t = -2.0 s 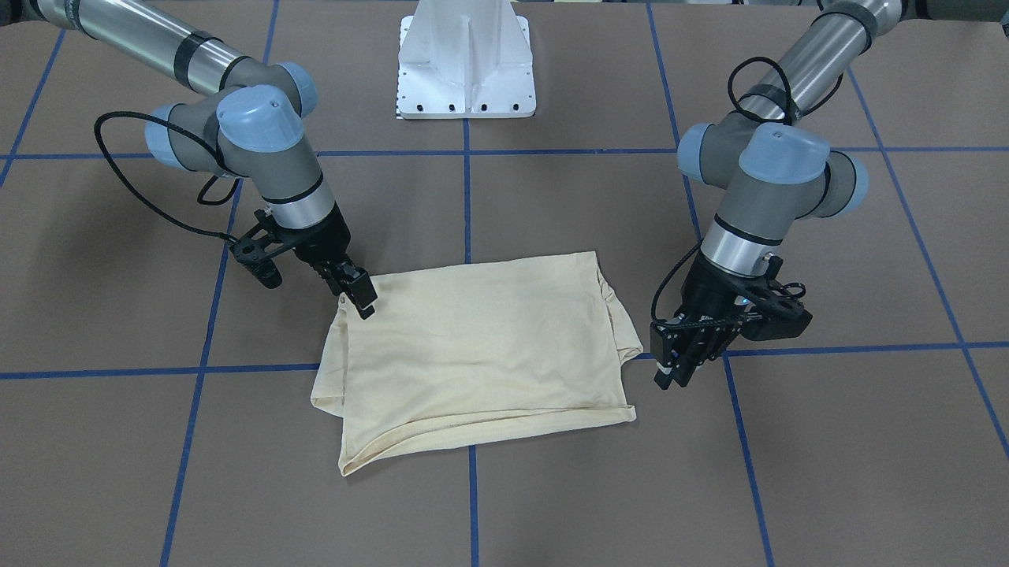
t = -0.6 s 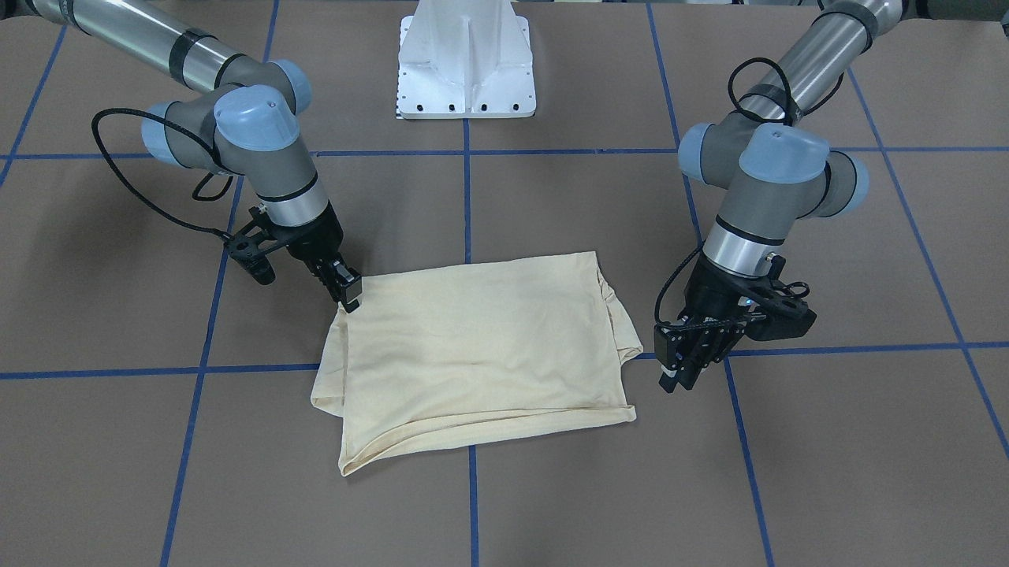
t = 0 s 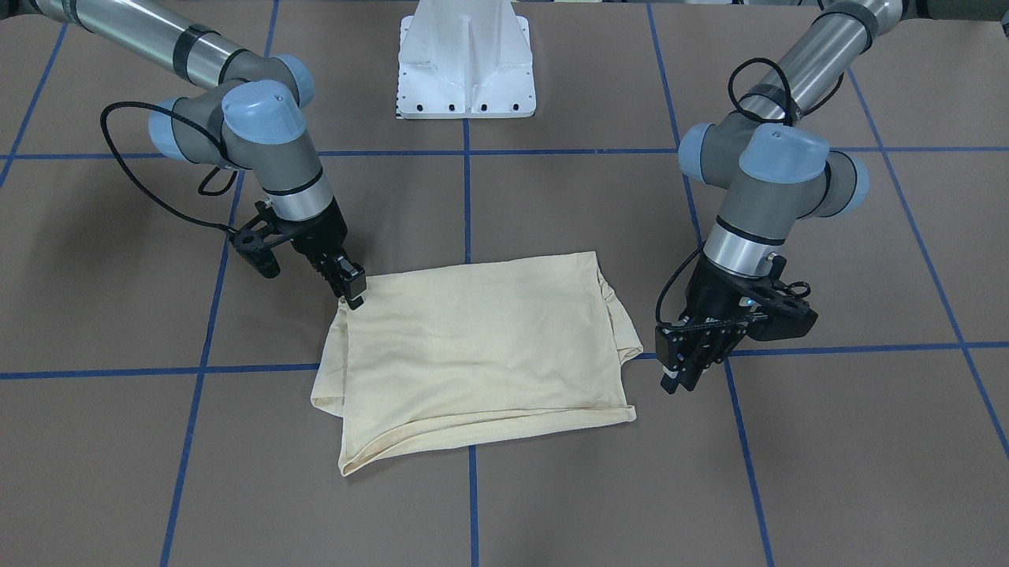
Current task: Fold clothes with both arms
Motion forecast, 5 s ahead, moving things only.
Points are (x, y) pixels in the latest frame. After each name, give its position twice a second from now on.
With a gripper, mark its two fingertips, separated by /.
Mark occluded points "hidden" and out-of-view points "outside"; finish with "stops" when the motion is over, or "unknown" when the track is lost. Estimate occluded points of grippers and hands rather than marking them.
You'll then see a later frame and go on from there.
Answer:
cream shirt: (471, 356) (464, 344) (456, 333) (448, 305) (440, 271) (434, 243) stops
robot's left gripper: (685, 388)/(667, 391) (686, 388)/(668, 391) (685, 388)/(668, 391) (684, 387)/(665, 390) (667, 373)/(648, 374) (645, 328)/(627, 329) (610, 281)/(592, 281) (590, 260)/(568, 262) (580, 247)/(558, 248) stops
robot's right gripper: (358, 308)/(343, 296) (351, 293)/(351, 293) (337, 248)/(337, 248) (362, 179)/(362, 179) (390, 115)/(390, 115) (400, 97)/(390, 92) (382, 141)/(349, 121) (347, 207)/(311, 183) (347, 224)/(311, 198) stops

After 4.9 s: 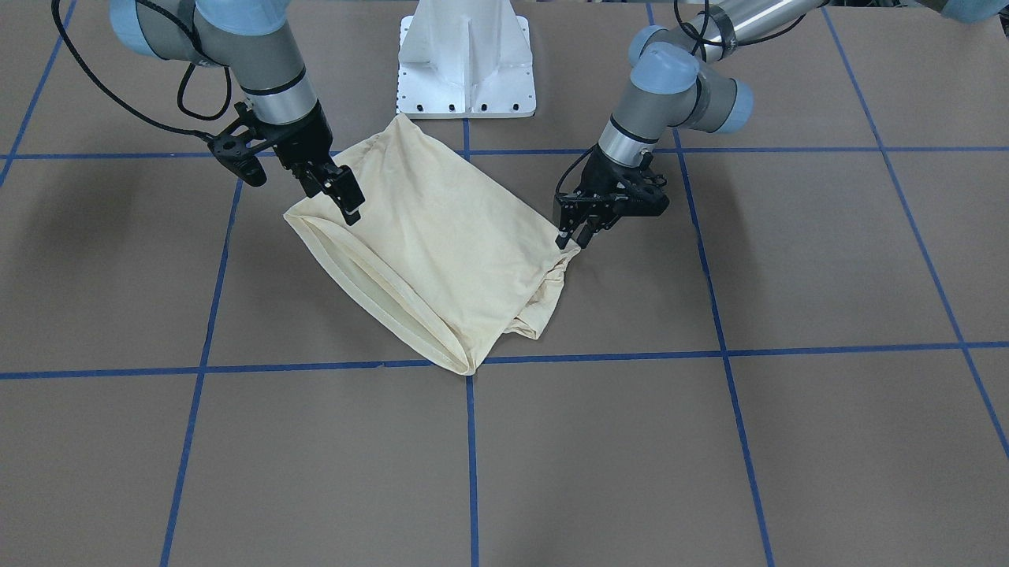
cream shirt: (434, 243) (434, 243) (434, 243) (459, 265) (494, 296) (529, 328) stops
robot's left gripper: (579, 247)/(559, 248) (582, 249)/(563, 249) (578, 248)/(567, 249) (577, 253)/(576, 253) (620, 329)/(619, 329) (659, 427)/(657, 427) (711, 424)/(677, 425) (733, 408)/(700, 408) stops
robot's right gripper: (354, 223)/(317, 198) (358, 221)/(321, 196) (358, 220)/(322, 196) (360, 221)/(323, 196) (356, 226)/(319, 201) (397, 236)/(361, 210) (447, 227)/(423, 198) (491, 235)/(479, 204) (506, 239)/(495, 209) (492, 211)/(481, 178) (486, 209)/(474, 176)

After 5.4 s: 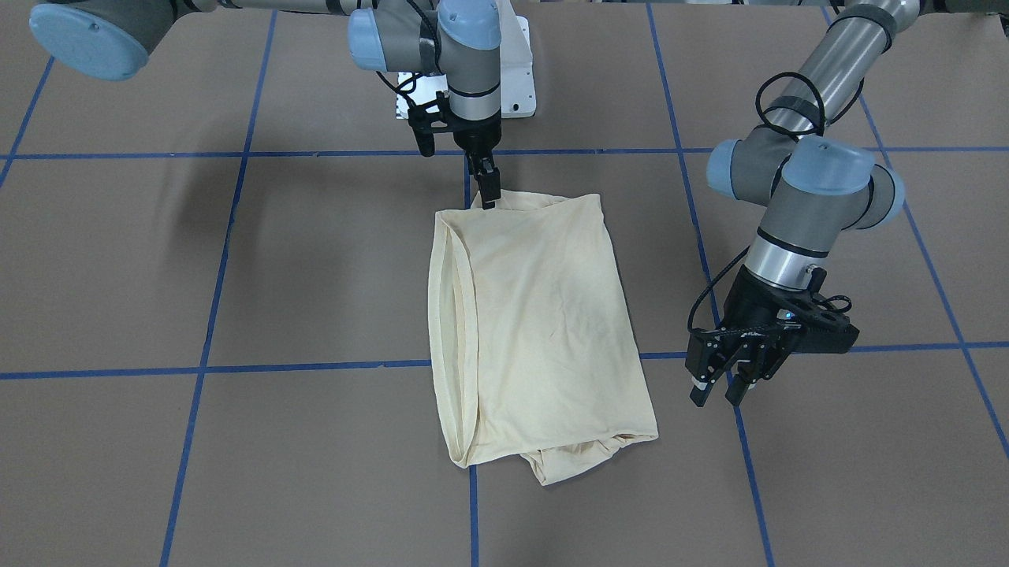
cream shirt: (534, 332) (534, 332) (534, 332) (534, 332) (534, 332) (534, 332) (532, 330) (528, 325) (525, 321) stops
robot's left gripper: (730, 403)/(697, 403) (730, 403)/(697, 403) (730, 403)/(697, 403) (733, 403)/(699, 403) (733, 403)/(700, 403) (737, 401)/(704, 401) (738, 400)/(705, 401) (724, 355)/(693, 354) (652, 249)/(618, 246) (606, 198)/(584, 206) (587, 184)/(571, 198)
robot's right gripper: (488, 208)/(475, 176) (488, 214)/(475, 181) (489, 217)/(476, 185) (489, 219)/(477, 189) (489, 220)/(480, 199) (487, 215)/(485, 211) (491, 212)/(491, 212) (473, 203)/(473, 203) (462, 197)/(462, 197) (462, 192)/(462, 191) (462, 188)/(462, 187)

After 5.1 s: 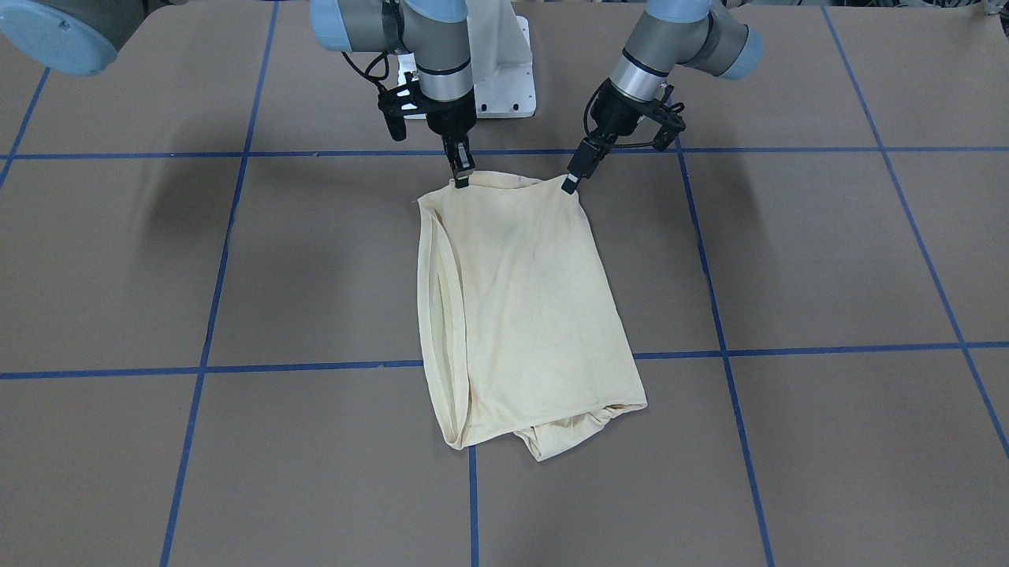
cream shirt: (522, 313) (522, 313) (522, 312) (520, 304) (516, 286) (511, 268) (513, 272) (520, 294) (526, 315) (530, 327) (533, 334)
robot's left gripper: (582, 179)/(566, 193) (575, 176)/(560, 187) (570, 176)/(559, 185) (563, 180)/(563, 180) (555, 161)/(554, 161) (546, 109)/(546, 109) (569, 148)/(569, 148) (582, 220)/(581, 220) (620, 302)/(620, 303) (642, 341)/(641, 342) (664, 358)/(657, 366)
robot's right gripper: (462, 187)/(462, 187) (460, 187)/(460, 187) (460, 187)/(460, 187) (458, 188)/(458, 188) (456, 180)/(456, 180) (444, 155)/(443, 155) (450, 208)/(450, 207) (482, 289)/(482, 289) (489, 342)/(488, 342) (498, 385)/(493, 379) (510, 446)/(478, 404)

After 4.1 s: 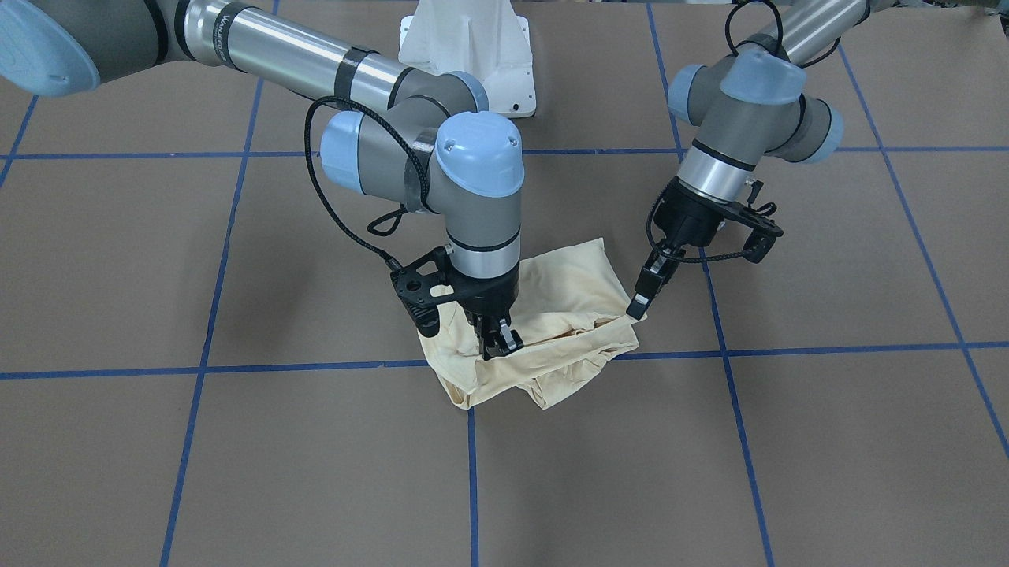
robot's left gripper: (632, 316)/(632, 316) (644, 348)/(643, 349) (675, 364)/(668, 372) (731, 371)/(712, 376) (889, 361)/(830, 349) outside/(997, 292) outside outside outside stops
robot's right gripper: (490, 355)/(489, 355) (508, 401)/(494, 384) (497, 462)/(460, 414) (345, 500)/(290, 461) (79, 500)/(6, 479) outside outside outside outside outside outside

